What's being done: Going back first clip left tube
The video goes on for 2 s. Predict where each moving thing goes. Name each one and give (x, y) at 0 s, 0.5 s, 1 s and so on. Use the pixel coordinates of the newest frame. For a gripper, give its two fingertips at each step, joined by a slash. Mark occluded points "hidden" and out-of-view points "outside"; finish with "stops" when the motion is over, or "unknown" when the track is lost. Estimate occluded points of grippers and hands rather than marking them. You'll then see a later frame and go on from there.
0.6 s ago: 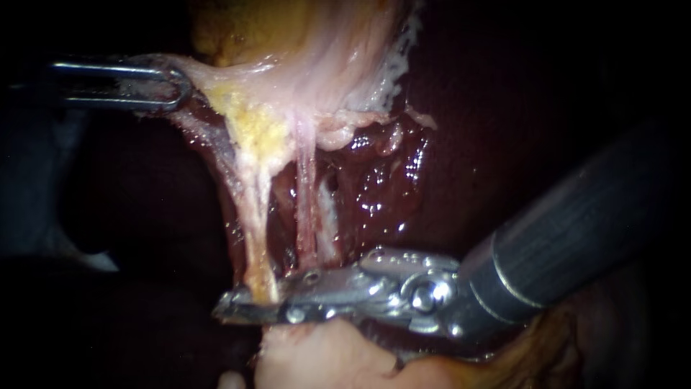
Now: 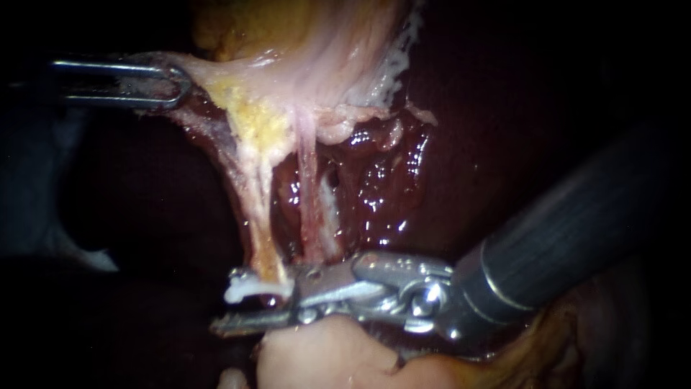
white surgical clip: (257, 289) (265, 276) (269, 276) (274, 276) (278, 277)
gallbladder with attached tubes: (289, 82) (289, 82) (297, 84) (304, 87) (310, 89)
left gripper: (191, 88)/(186, 79) (189, 89)/(185, 80) (202, 94)/(197, 85) (216, 100)/(210, 90) (227, 105)/(220, 94)
right gripper: (231, 277)/(212, 327) (262, 246)/(260, 309) (313, 226)/(311, 292) (364, 206)/(361, 275) (405, 190)/(402, 261)

